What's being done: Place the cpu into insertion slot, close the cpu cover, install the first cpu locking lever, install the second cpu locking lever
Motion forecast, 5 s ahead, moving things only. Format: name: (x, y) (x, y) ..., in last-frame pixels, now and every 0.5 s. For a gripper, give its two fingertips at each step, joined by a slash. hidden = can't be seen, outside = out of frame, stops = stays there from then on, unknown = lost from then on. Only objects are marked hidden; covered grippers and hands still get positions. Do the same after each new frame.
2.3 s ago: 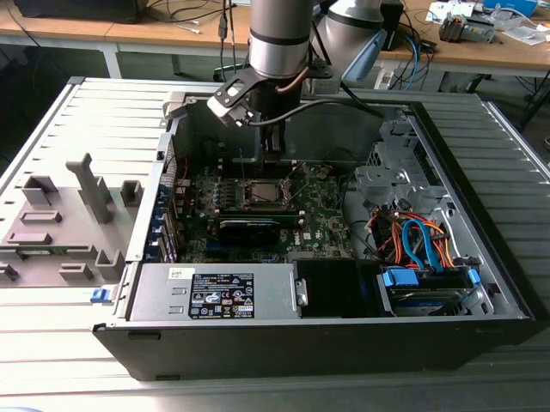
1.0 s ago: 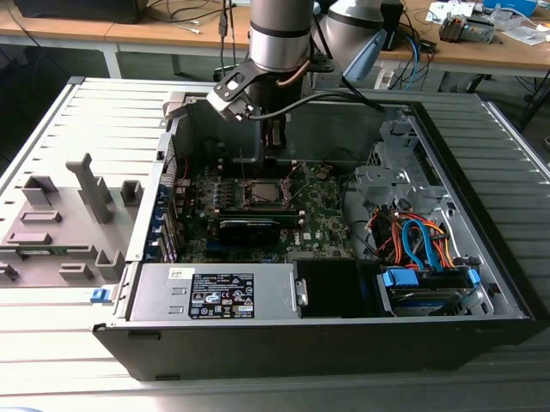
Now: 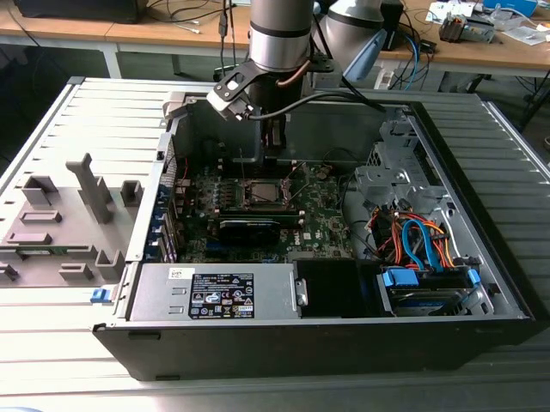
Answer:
gripper: (269, 167)/(269, 167) (270, 167)/(270, 167) (273, 167)/(273, 167) (275, 167)/(275, 167) (277, 167)/(277, 167) (279, 167)/(279, 167) (280, 167)/(280, 167) (281, 167)/(281, 167) (284, 167)/(284, 167) stops

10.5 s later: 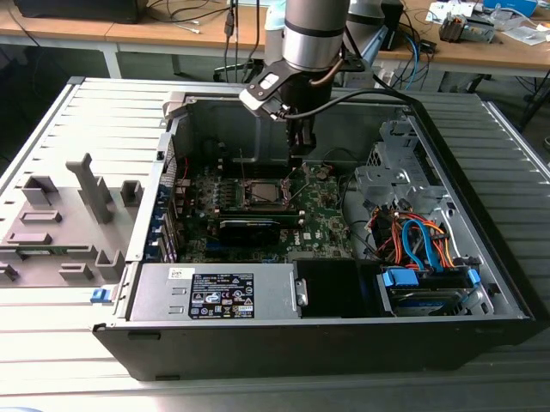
gripper: (294, 166)/(294, 166) (295, 166)/(295, 166) (296, 166)/(296, 166) (297, 166)/(297, 166) (298, 166)/(298, 166) (299, 166)/(299, 166) (300, 166)/(300, 166) (300, 166)/(300, 166) (303, 166)/(303, 166) (305, 167)/(305, 166) (308, 167)/(308, 167)

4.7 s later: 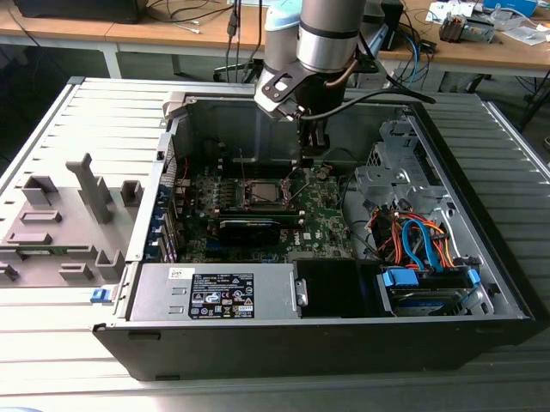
gripper: (306, 167)/(305, 166) (311, 167)/(311, 167) (315, 167)/(315, 167) (318, 169)/(318, 168) (318, 171)/(318, 171) (320, 173)/(320, 173) (320, 176)/(320, 175) (319, 177)/(319, 177) (315, 175)/(315, 175) (310, 175)/(310, 175) (308, 176)/(308, 176)

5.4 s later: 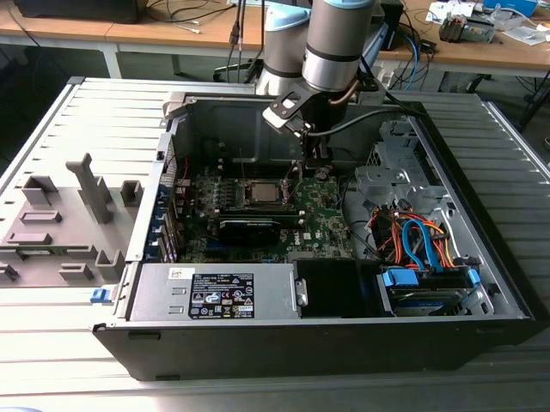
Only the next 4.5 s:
metal CPU socket cover: (293, 180) (291, 180) (287, 179) (284, 179) (266, 191) stops
gripper: (307, 176)/(307, 176) (303, 176)/(303, 176) (298, 176)/(297, 176) (293, 177)/(293, 177) (289, 178)/(289, 178) (283, 180)/(283, 179) (279, 182)/(279, 182) (271, 186)/(271, 185) (260, 188)/(260, 187) (259, 190)/(259, 190)

